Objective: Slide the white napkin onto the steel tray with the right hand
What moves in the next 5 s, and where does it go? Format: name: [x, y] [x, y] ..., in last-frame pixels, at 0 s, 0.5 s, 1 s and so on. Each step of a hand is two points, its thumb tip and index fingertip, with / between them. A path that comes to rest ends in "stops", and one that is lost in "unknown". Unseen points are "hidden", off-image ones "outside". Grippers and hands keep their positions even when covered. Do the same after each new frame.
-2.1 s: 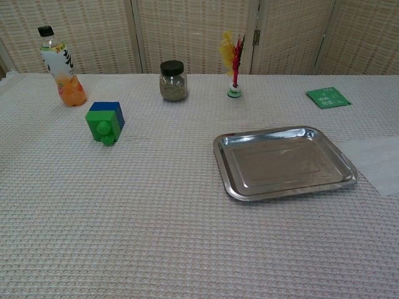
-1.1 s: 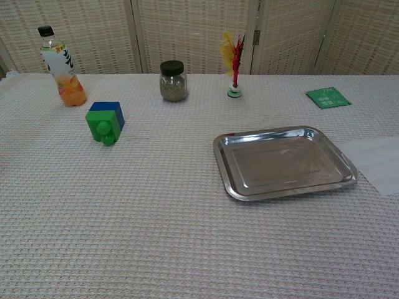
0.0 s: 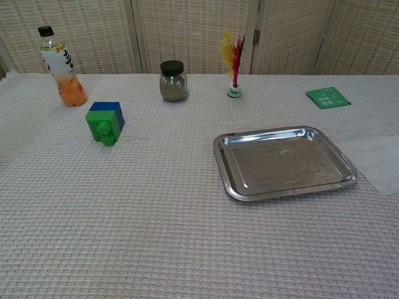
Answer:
white napkin: [394, 162] [394, 162] [394, 162] [393, 161] [392, 160] [389, 157] [390, 138] [360, 119] [304, 142] [278, 149] [279, 154]
right robot hand: outside outside outside outside outside outside outside [387, 117]/[394, 114] [326, 154]/[329, 148] [298, 162]/[301, 157] [298, 168]/[301, 162]

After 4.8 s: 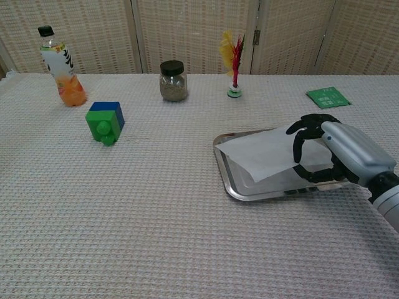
white napkin: [274, 152] [286, 158] [285, 161] [280, 161] [280, 159] [282, 166] stops
right robot hand: [294, 167]/[297, 161] [302, 169]/[306, 163] [301, 176]/[304, 162] [292, 176]/[293, 115] [291, 174]/[285, 116] [295, 182]/[277, 137] [297, 184]/[273, 141] [298, 181]/[269, 142] [296, 182]/[263, 140] [336, 212]/[286, 163] [346, 234]/[290, 185]

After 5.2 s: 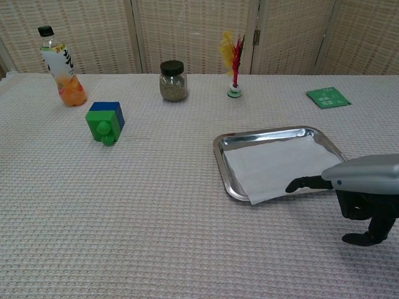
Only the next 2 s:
right robot hand: [343, 239]/[287, 191] [321, 237]/[270, 190] [313, 231]/[265, 185] [327, 206]/[281, 156] outside

